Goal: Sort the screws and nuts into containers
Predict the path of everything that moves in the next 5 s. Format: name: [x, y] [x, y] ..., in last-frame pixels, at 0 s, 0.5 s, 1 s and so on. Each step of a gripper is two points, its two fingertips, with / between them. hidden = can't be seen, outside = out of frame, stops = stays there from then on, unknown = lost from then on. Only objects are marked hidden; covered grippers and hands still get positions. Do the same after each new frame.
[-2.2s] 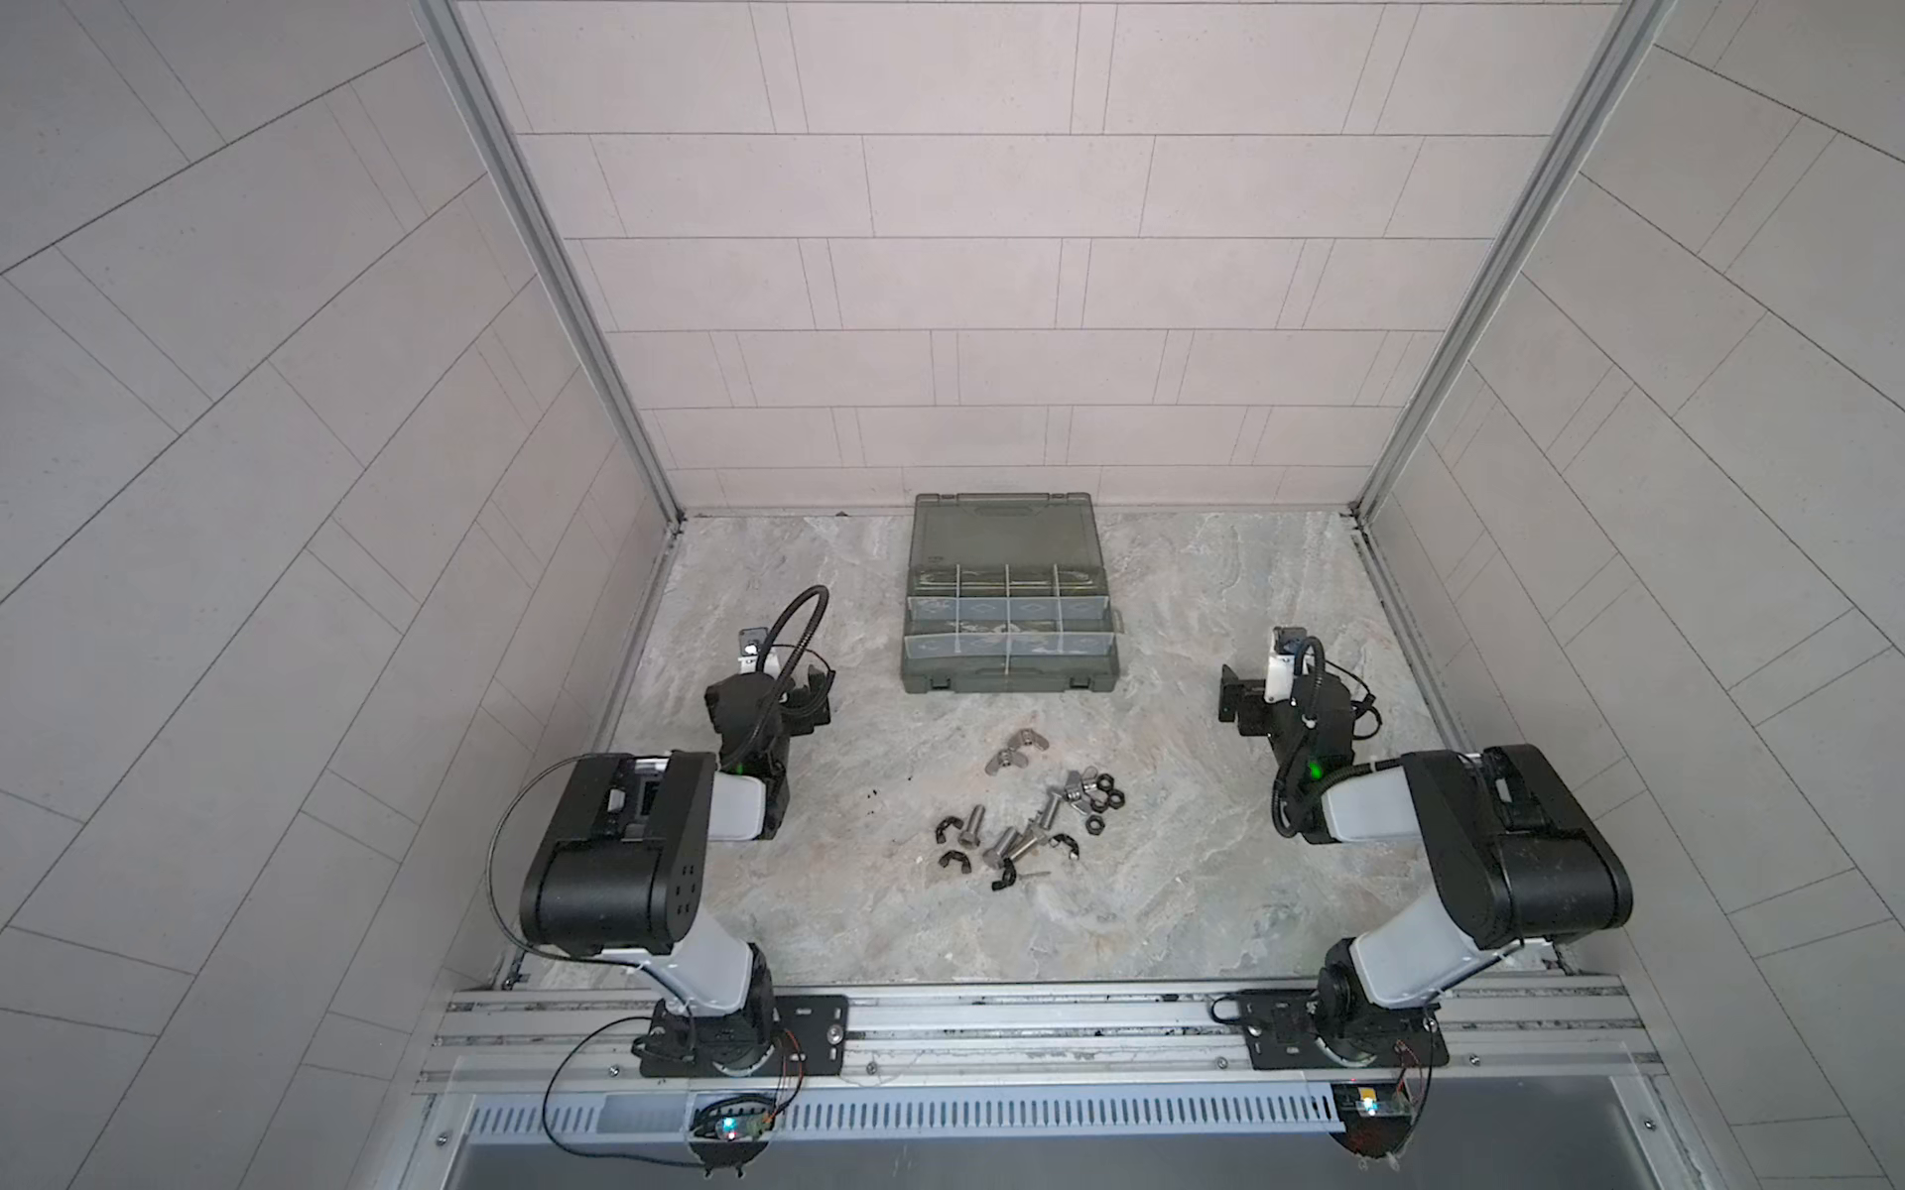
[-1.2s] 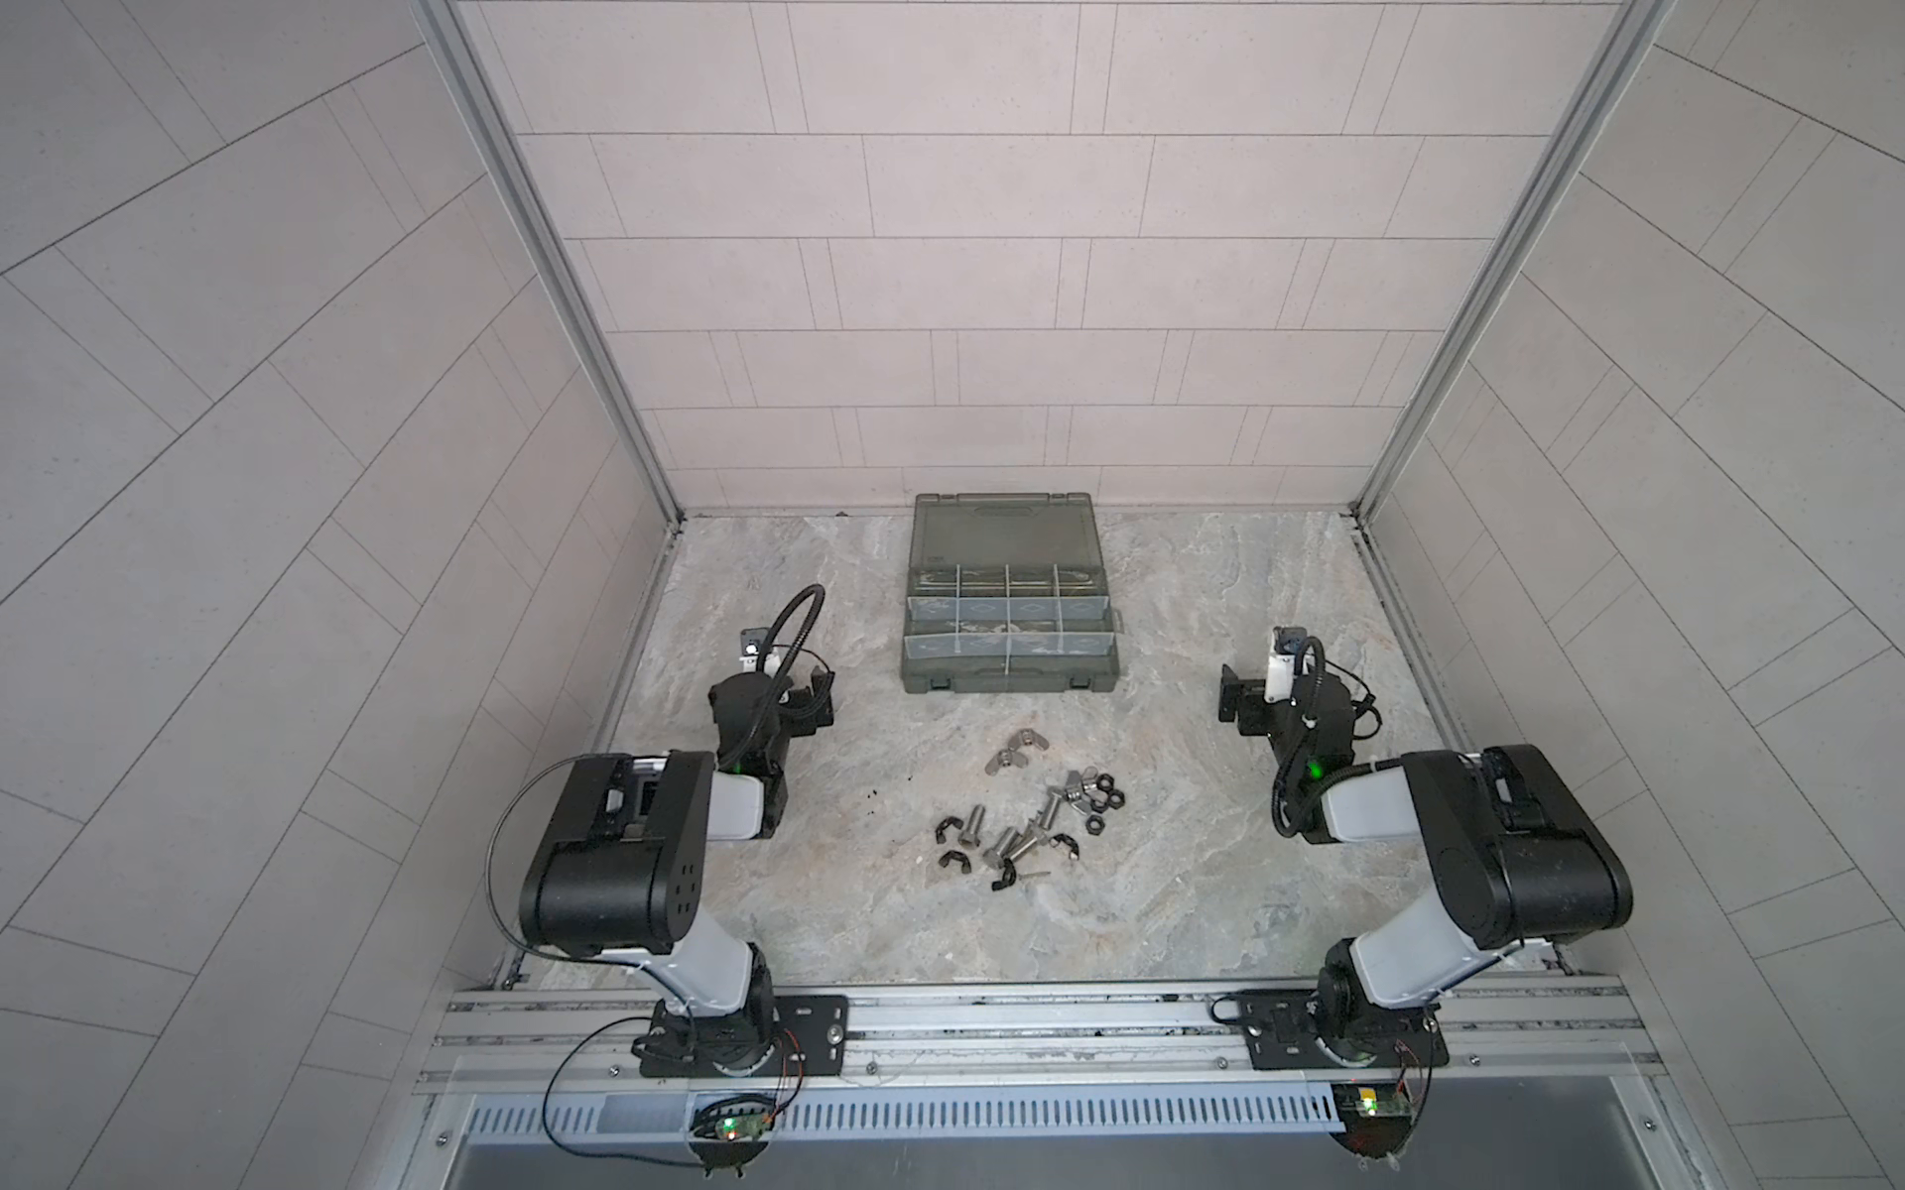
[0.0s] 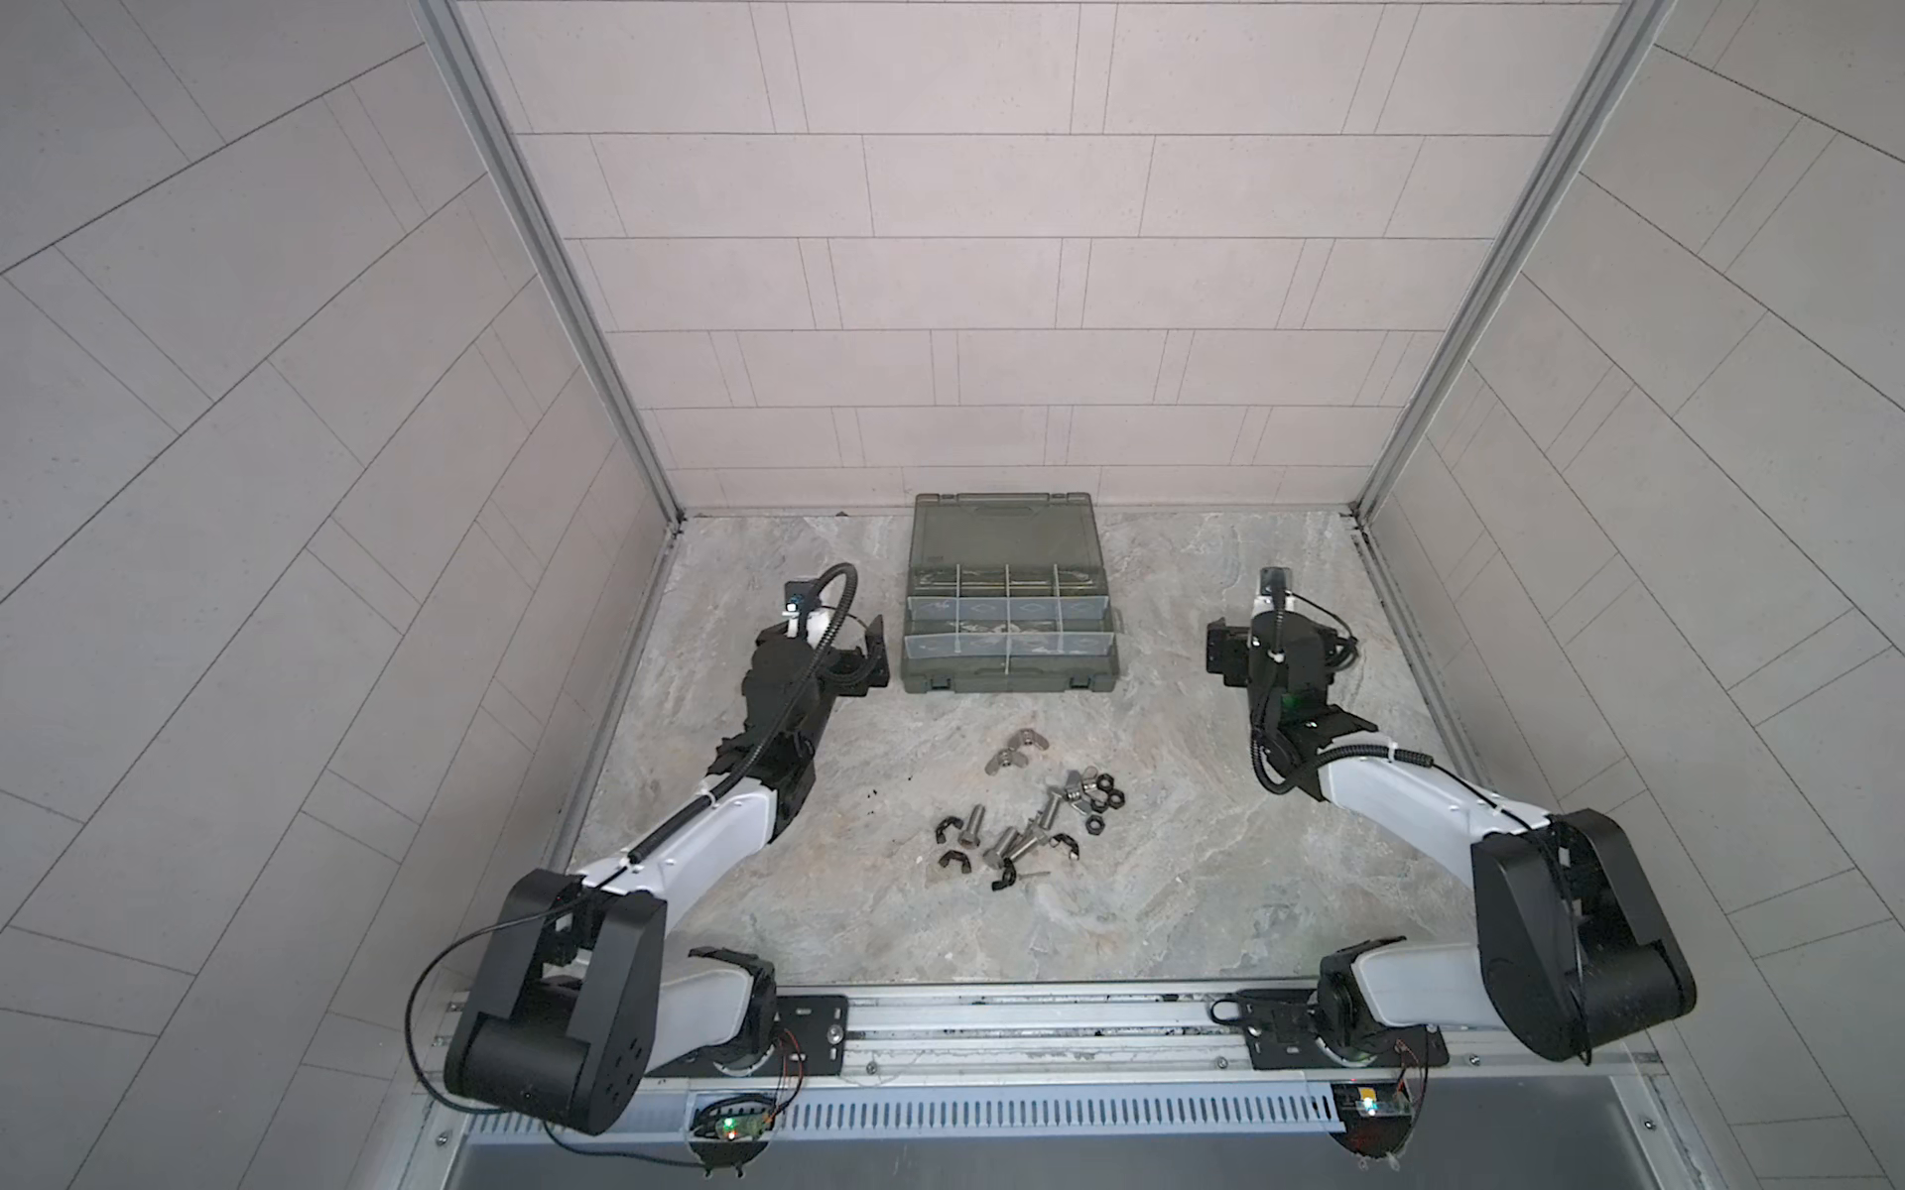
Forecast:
left gripper: [786, 622]/[878, 619] [888, 675]/[948, 684] [982, 726]/[1006, 747] [997, 729]/[1019, 750] [1010, 732]/[1030, 752] [1016, 732]/[1032, 749] [1018, 732]/[1030, 746] [1018, 728]/[1030, 740] [1017, 707]/[1029, 719] [987, 661]/[999, 672] [941, 618]/[953, 628]
right gripper: [1211, 625]/[1307, 625] [1180, 657]/[1240, 653] [1185, 702]/[1197, 696] [1173, 722]/[1185, 714] [1166, 738]/[1178, 729] [1175, 741]/[1184, 732] [1170, 741]/[1179, 732] [1168, 741]/[1177, 732] [1167, 738]/[1176, 729] stops

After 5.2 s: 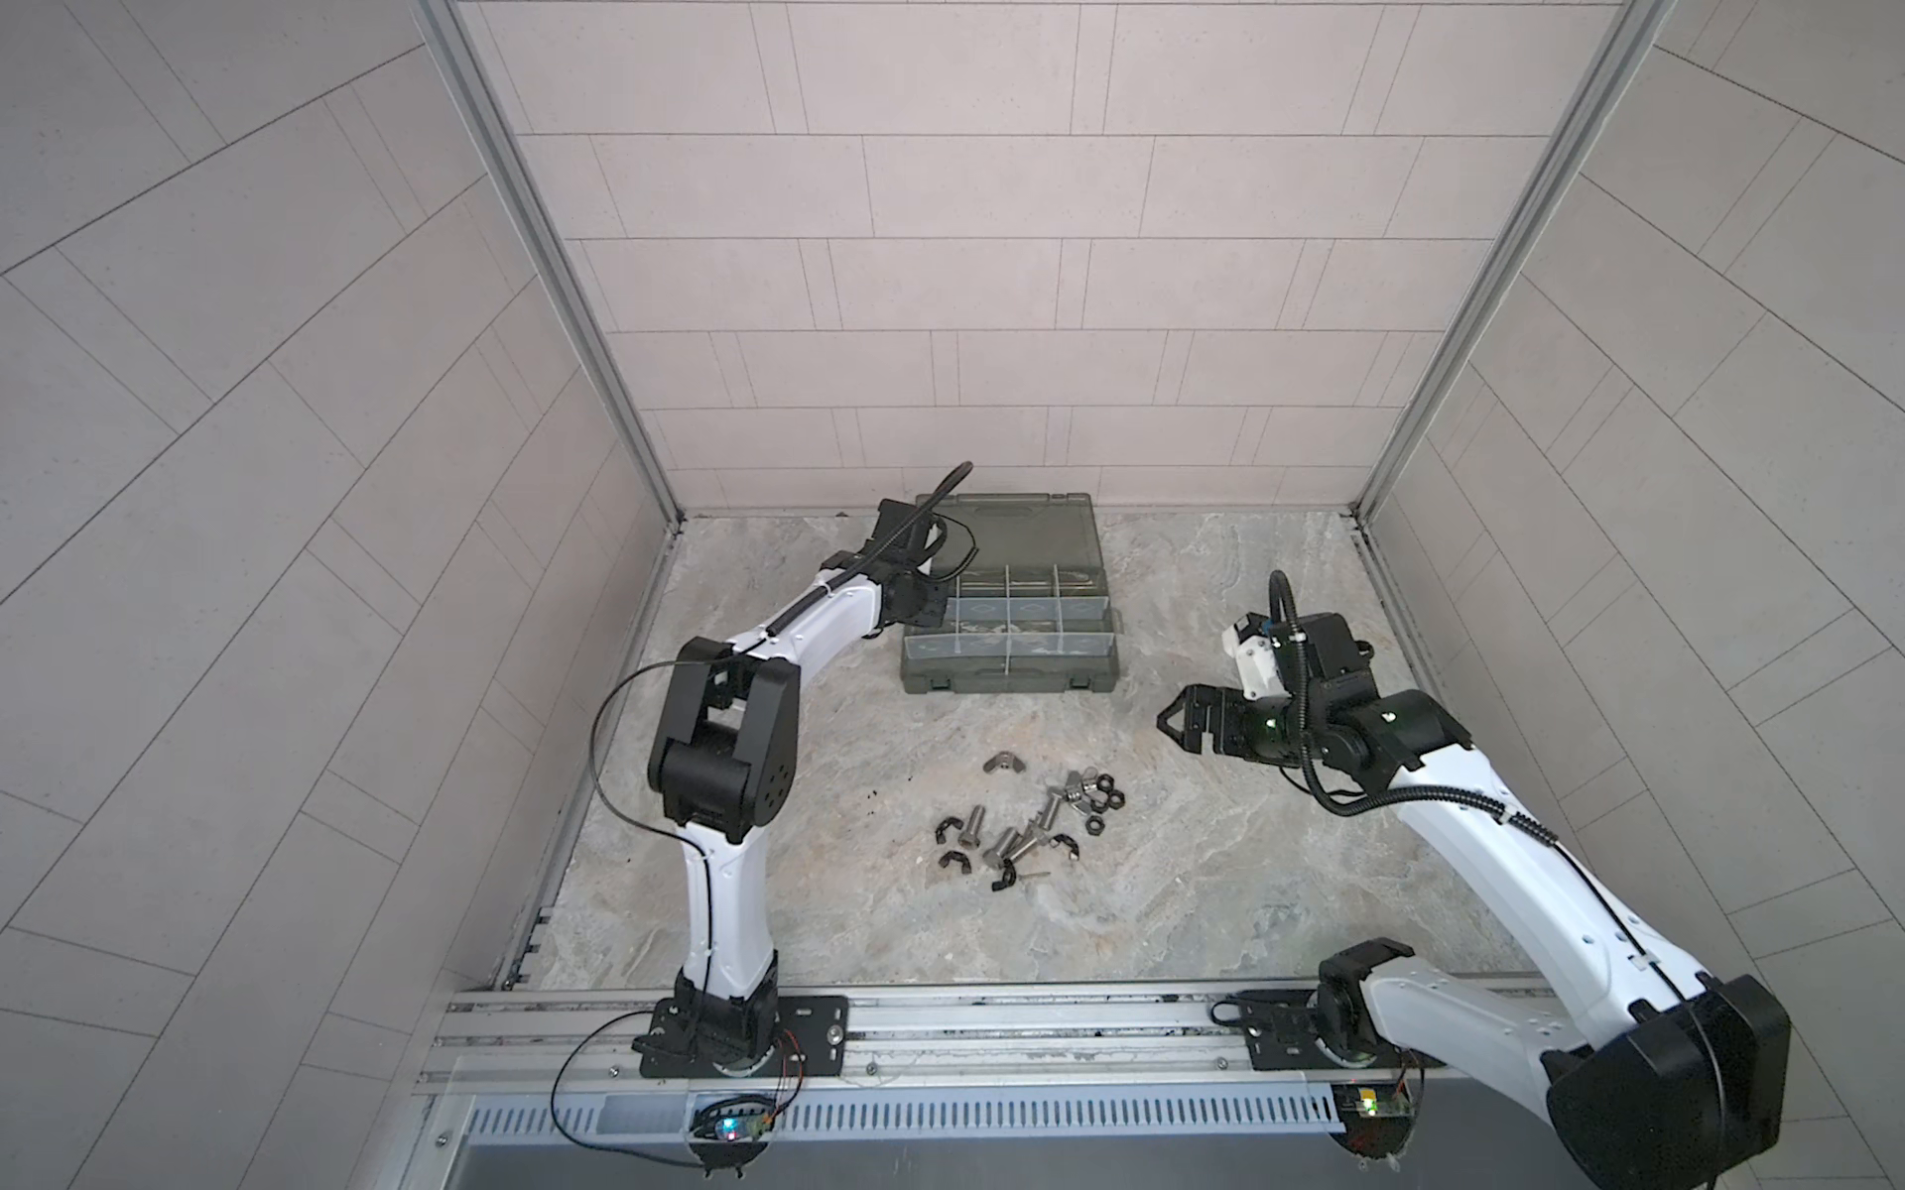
left gripper: [926, 604]/[938, 613] [932, 607]/[944, 616] [926, 610]/[947, 622] [962, 685]/[983, 699] [985, 736]/[1005, 751] [994, 752]/[1012, 769] [994, 753]/[1012, 771] [995, 753]/[1012, 770] [1000, 755]/[1009, 767] [995, 741]/[1004, 753] [959, 657]/[970, 669]

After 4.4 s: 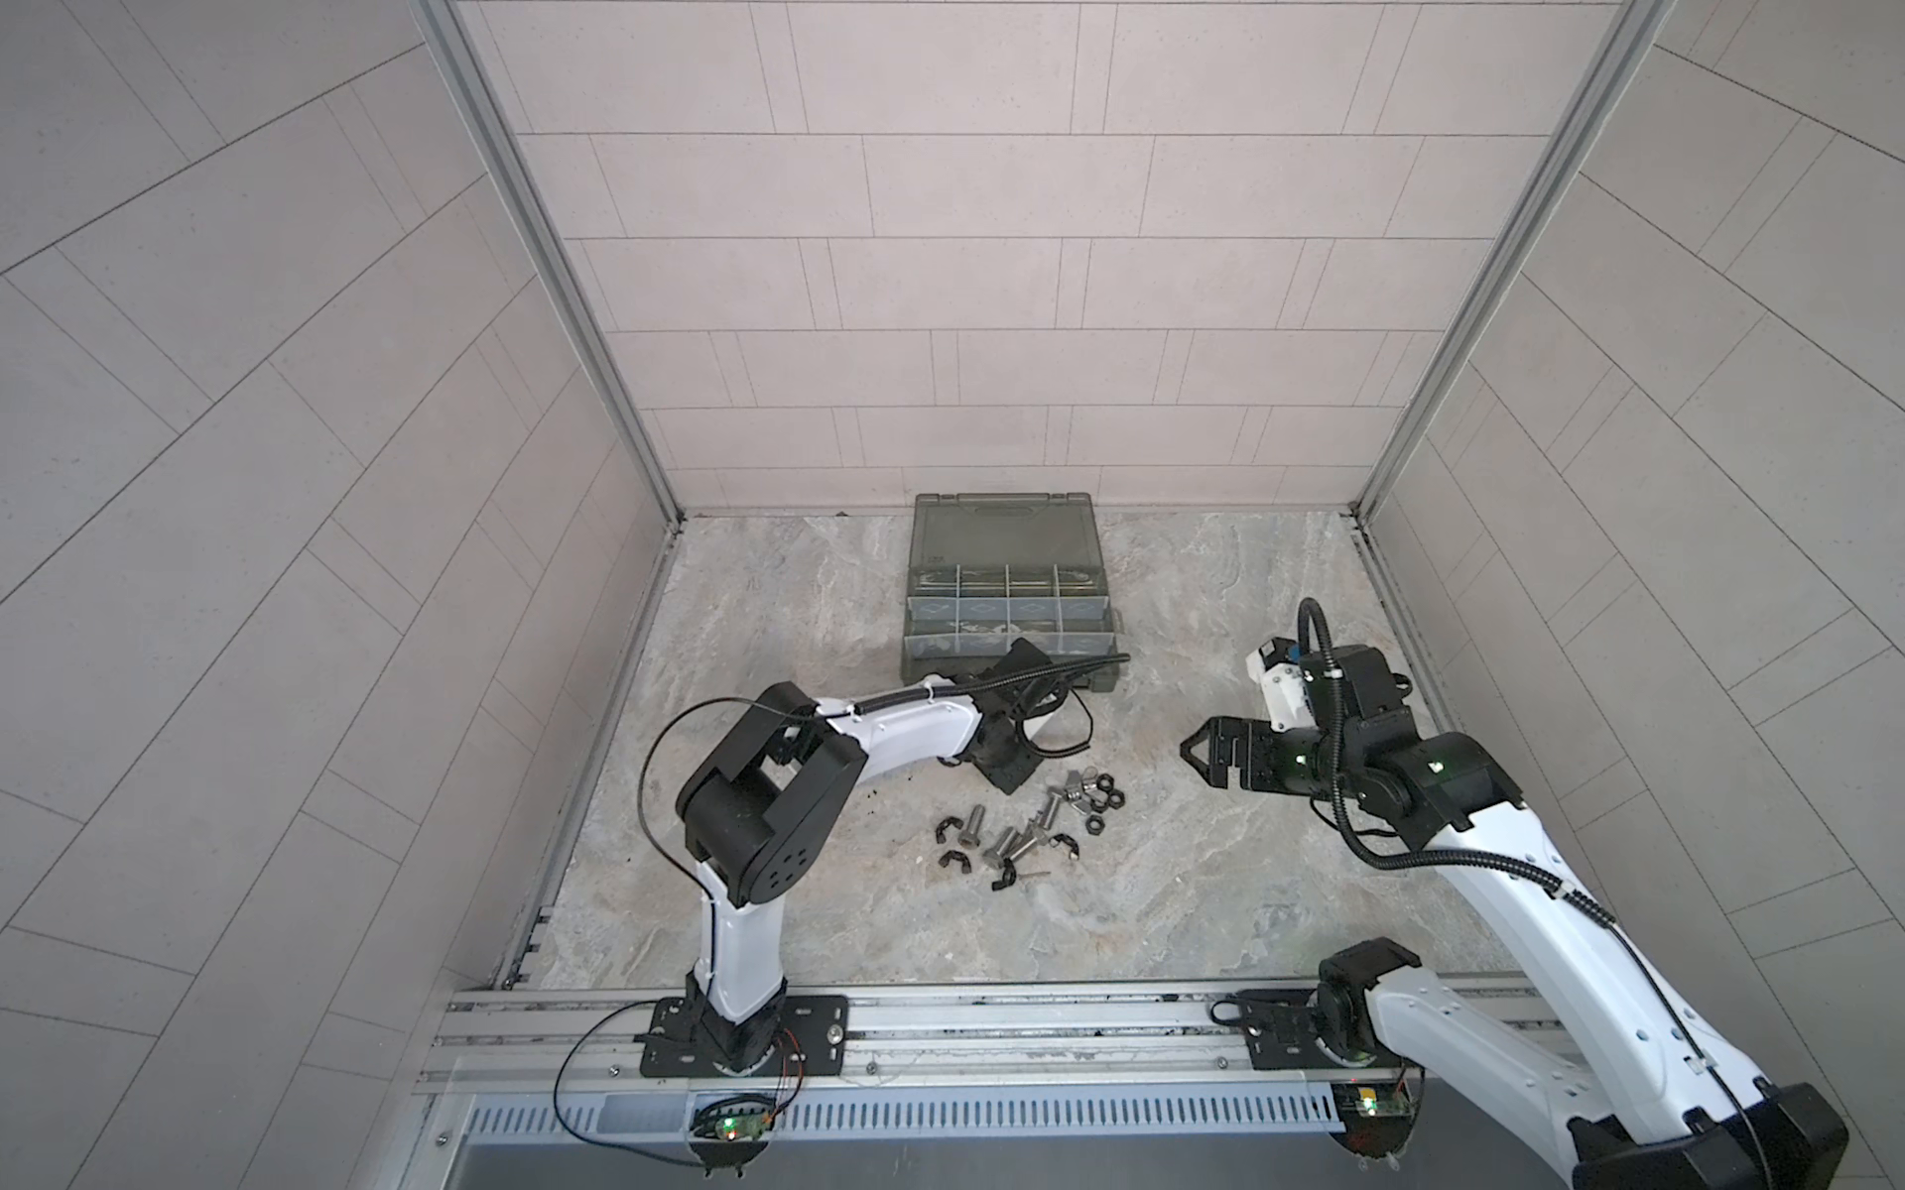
left gripper: [1000, 753]/[1009, 765] [964, 668]/[974, 680] [933, 603]/[945, 615] [923, 606]/[935, 618] [922, 601]/[937, 613] [919, 599]/[939, 611] [927, 673]/[948, 685] [948, 764]/[972, 776] [969, 757]/[993, 771] [999, 760]/[1022, 775] [1031, 765]/[1053, 782]
right gripper: [1179, 750]/[1188, 741] [1177, 733]/[1186, 724] [1175, 716]/[1183, 707] [1169, 702]/[1178, 693] [1167, 700]/[1176, 691] [1169, 697]/[1178, 688] [1177, 695]/[1186, 686] [1188, 723]/[1197, 714] [1190, 725]/[1199, 717] stops

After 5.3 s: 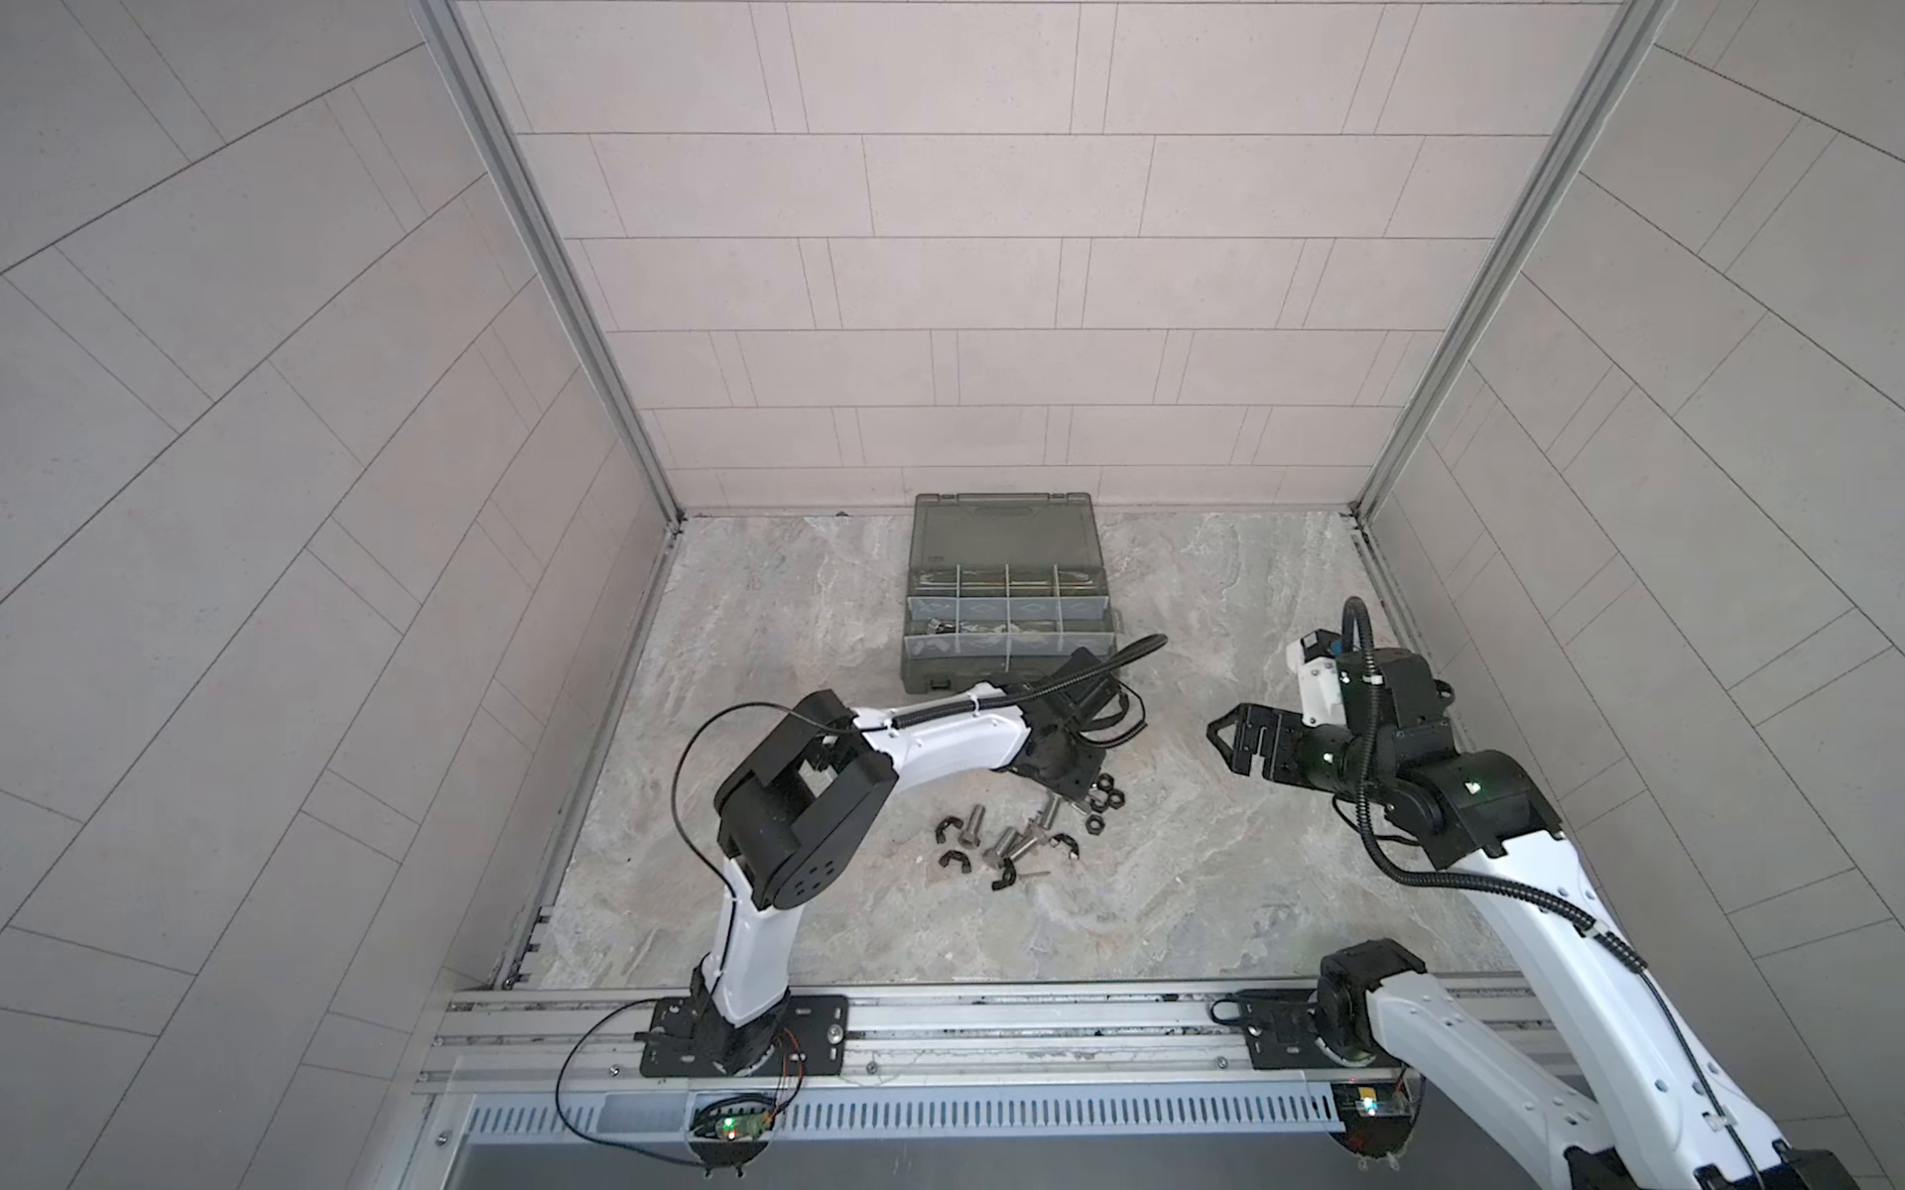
left gripper: [1051, 768]/[1072, 785] [1051, 773]/[1072, 789] [1051, 777]/[1072, 793] [1051, 782]/[1072, 797] [1052, 785]/[1069, 800] [1057, 785]/[1069, 797] [1052, 772]/[1064, 783] [1030, 718]/[1042, 728] [996, 650]/[1008, 659] [959, 622]/[974, 630] [935, 618]/[953, 625]

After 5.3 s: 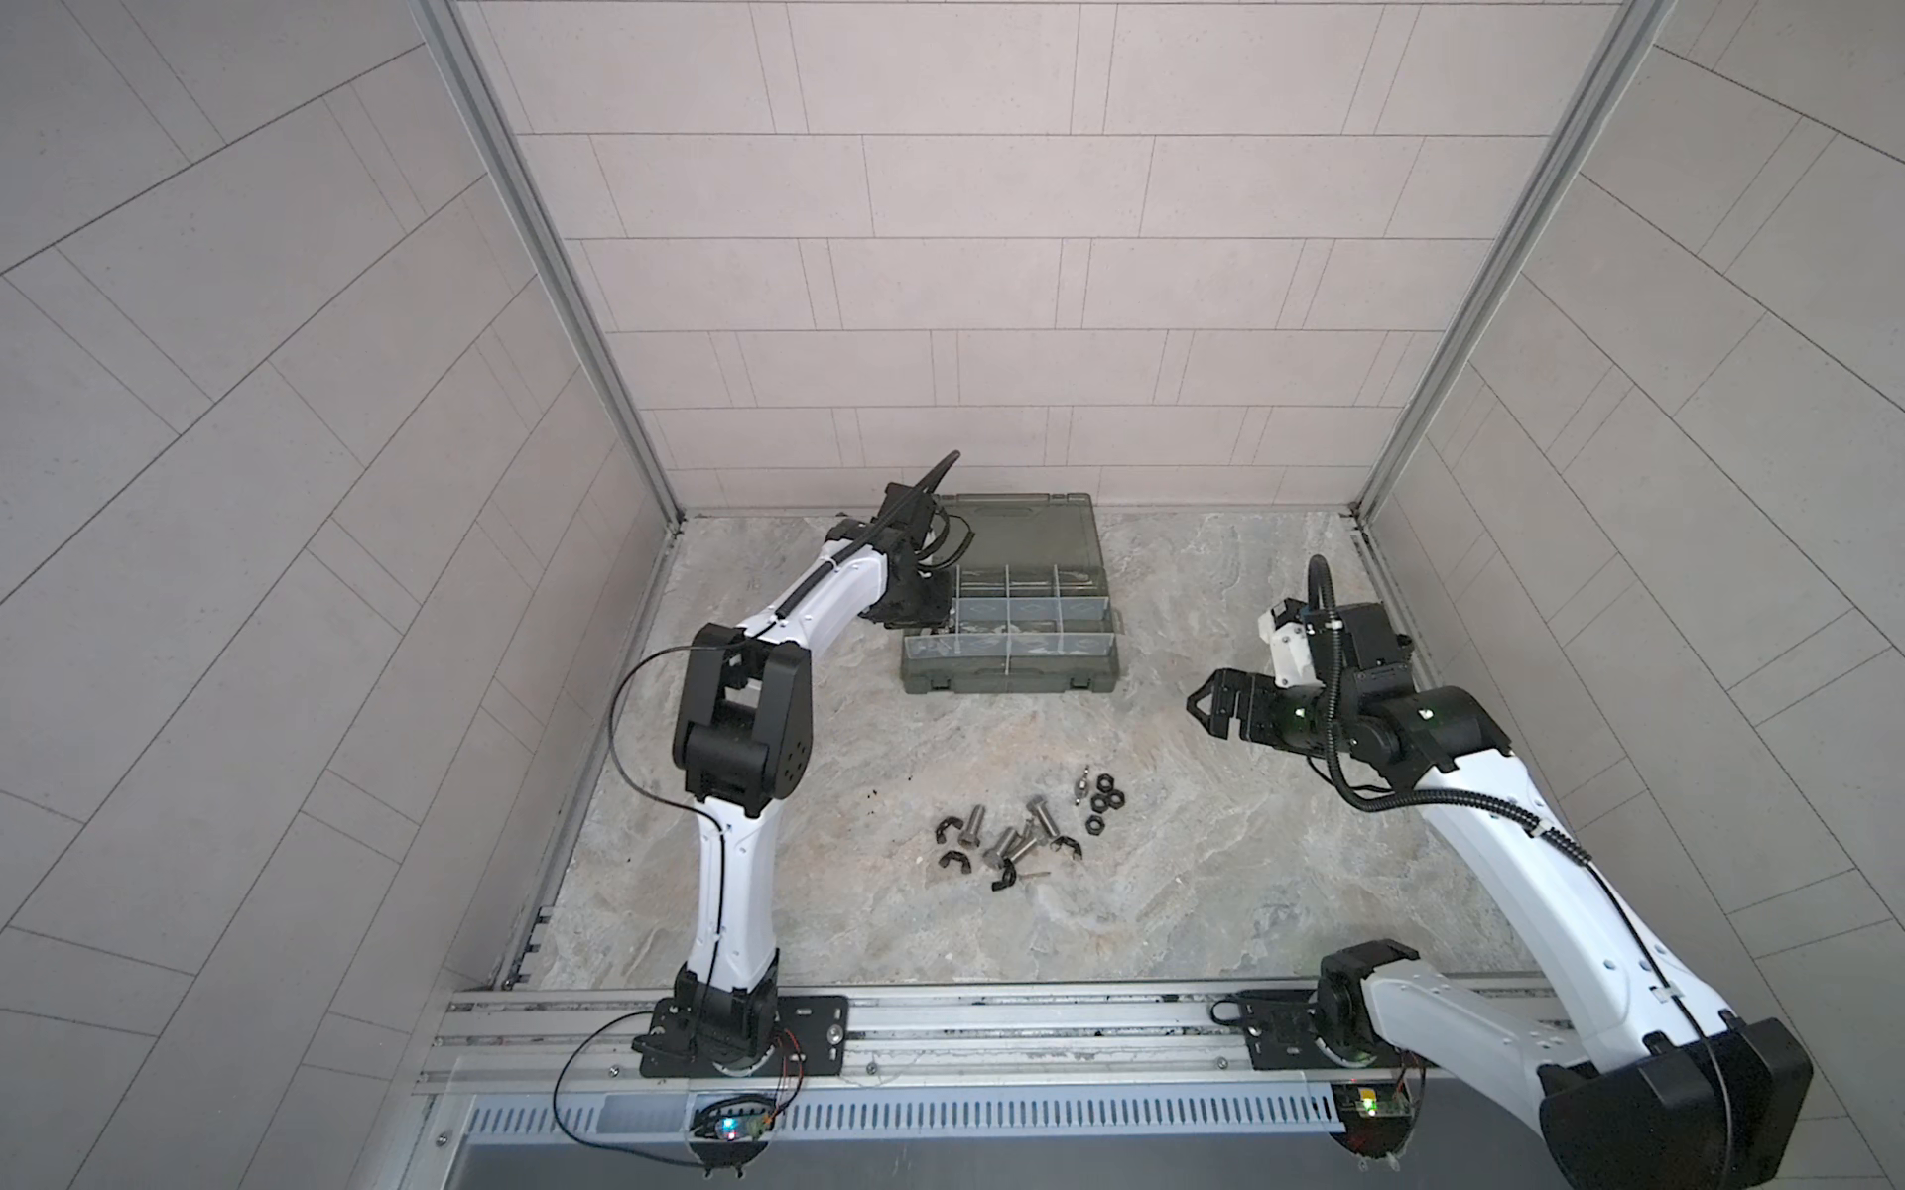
left gripper: [920, 616]/[941, 622] [1036, 717]/[1057, 729] [1063, 771]/[1083, 785] [1067, 775]/[1086, 790] [1072, 779]/[1089, 794] [1075, 779]/[1086, 791] [1060, 750]/[1072, 762] [975, 621]/[987, 630] [932, 595]/[944, 602] [926, 605]/[942, 610] [932, 655]/[952, 661]
right gripper: [1185, 702]/[1194, 693] [1202, 708]/[1211, 699] [1217, 744]/[1226, 735] [1219, 748]/[1228, 739] [1220, 753]/[1229, 744] [1220, 753]/[1229, 744] [1220, 738]/[1229, 729] [1205, 715]/[1214, 707] [1195, 704]/[1204, 695] [1191, 702]/[1200, 693] [1177, 718]/[1187, 708]

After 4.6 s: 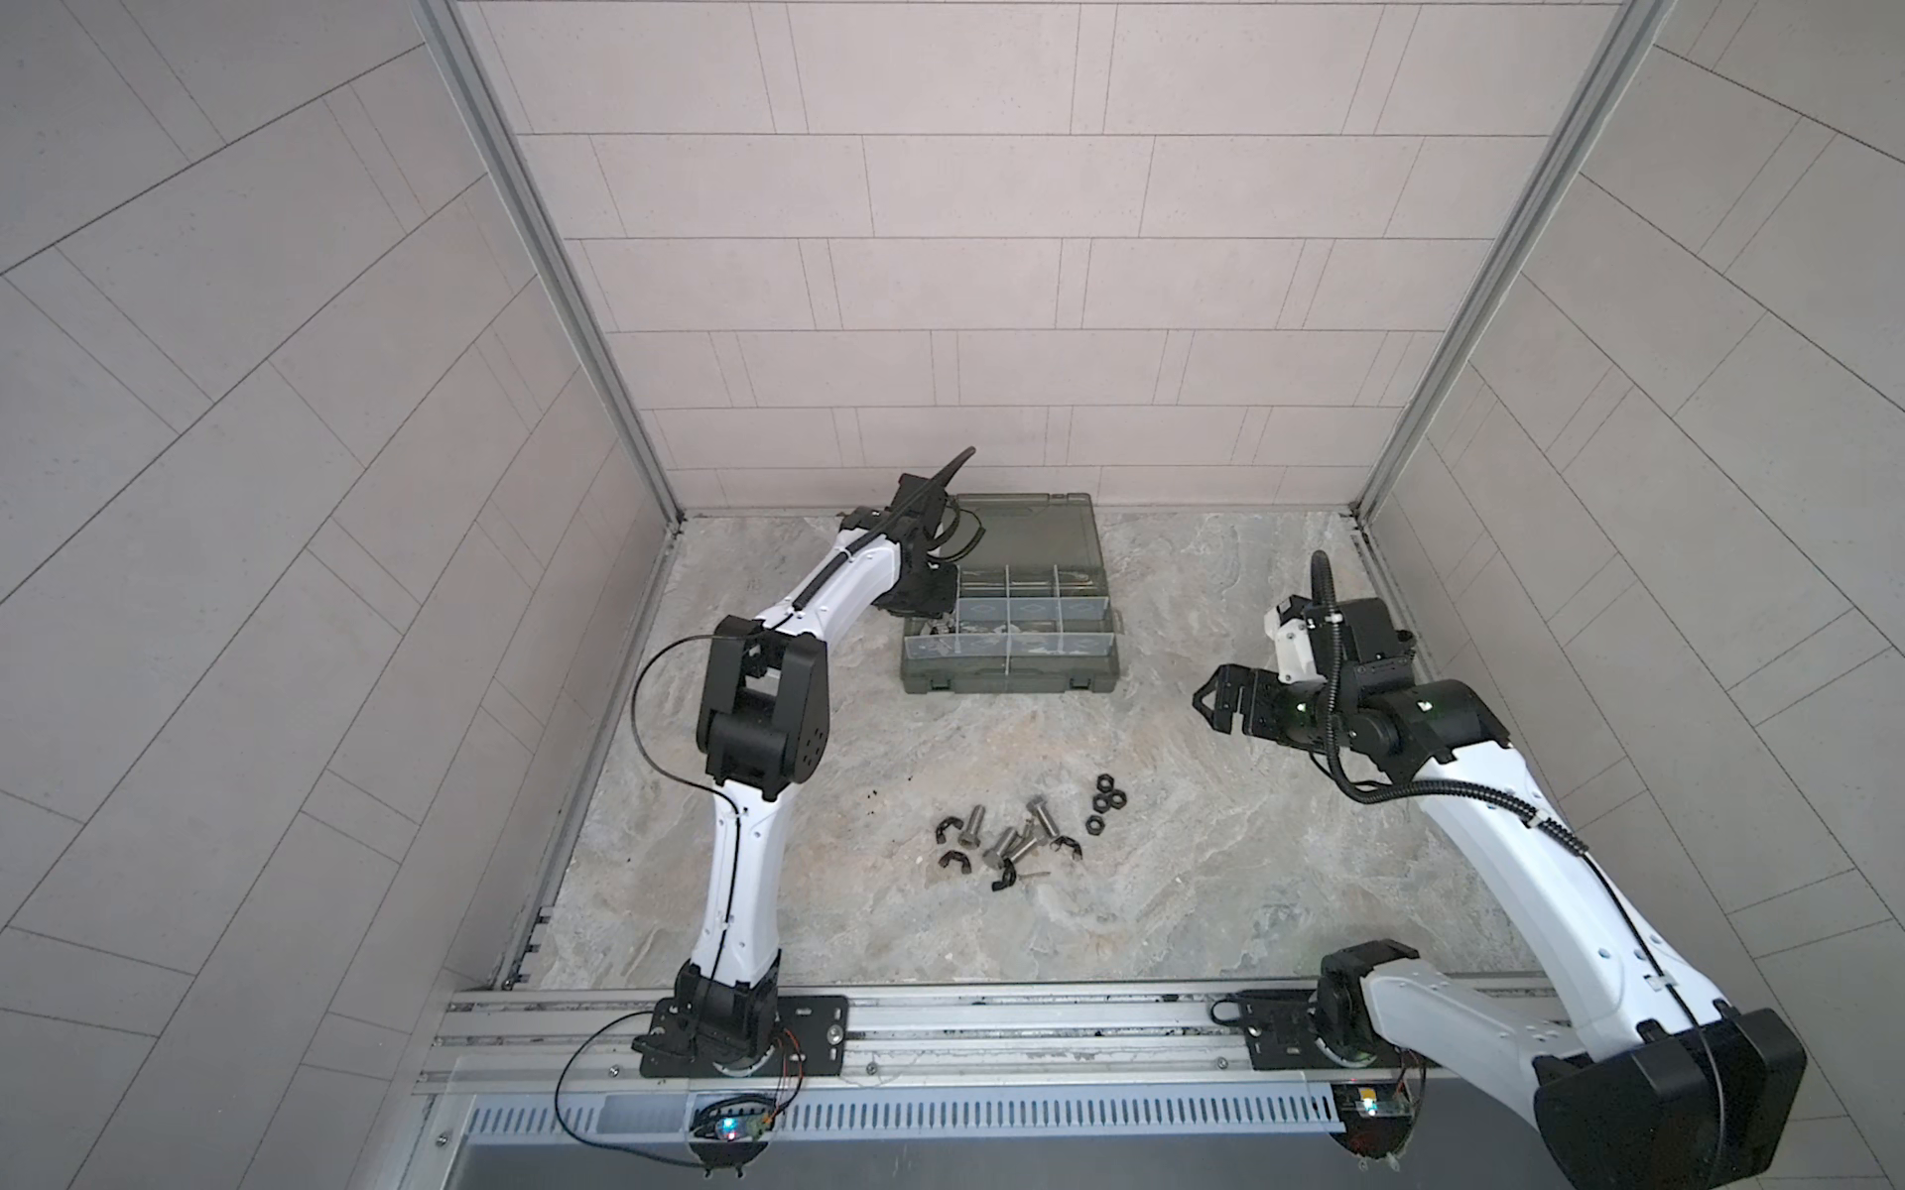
left gripper: [926, 607]/[944, 613] [935, 672]/[956, 680] [951, 762]/[972, 770] [934, 788]/[955, 797] [931, 788]/[952, 797] [935, 785]/[956, 794] [935, 786]/[956, 795] [934, 788]/[955, 797] [933, 781]/[954, 790] [937, 757]/[958, 766] [935, 738]/[956, 747]
right gripper: [1191, 702]/[1200, 693] [1172, 724]/[1183, 714] [1148, 754]/[1159, 742] [1117, 762]/[1133, 754] [1097, 770]/[1117, 766] [1090, 777]/[1113, 774] [1092, 779]/[1110, 776] [1091, 774]/[1108, 771] [1079, 741]/[1097, 738] [1063, 678]/[1081, 675] [1066, 616]/[1083, 613]

